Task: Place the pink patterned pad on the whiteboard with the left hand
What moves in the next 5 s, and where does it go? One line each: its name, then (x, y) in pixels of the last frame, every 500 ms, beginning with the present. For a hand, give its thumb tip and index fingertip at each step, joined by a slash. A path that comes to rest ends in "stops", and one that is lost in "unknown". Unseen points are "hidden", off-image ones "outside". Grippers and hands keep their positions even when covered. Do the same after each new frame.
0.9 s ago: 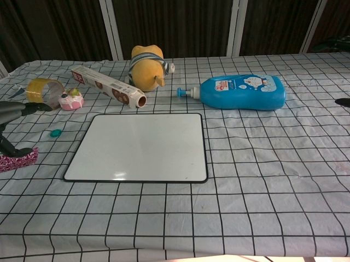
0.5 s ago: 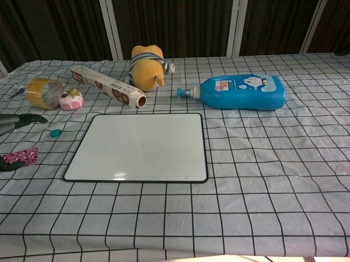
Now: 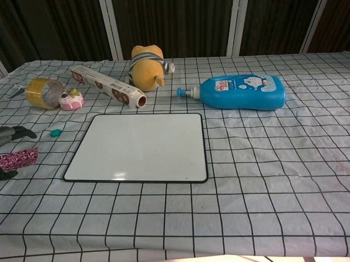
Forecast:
pink patterned pad: (16, 160) (16, 160) (15, 160) (25, 147) (77, 138) (125, 145) (133, 149) stops
left robot hand: (17, 172)/(36, 137) (15, 172)/(29, 148) (15, 171)/(27, 151) (22, 156)/(29, 141) (73, 146)/(81, 131) (122, 154)/(134, 131) (92, 129)/(103, 101) (55, 131)/(61, 116) (54, 137)/(58, 126) (57, 138)/(62, 127) (58, 139)/(61, 130)

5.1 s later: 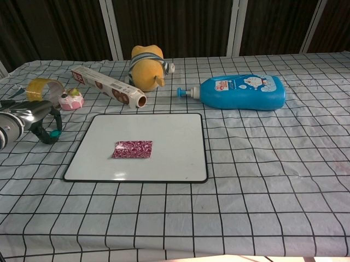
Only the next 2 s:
teal round magnet: (55, 134) (71, 129) (110, 134) (126, 146) (129, 151)
left robot hand: (57, 139)/(60, 131) (73, 135)/(77, 126) (112, 141)/(115, 130) (127, 153)/(132, 142) (130, 155)/(139, 128)

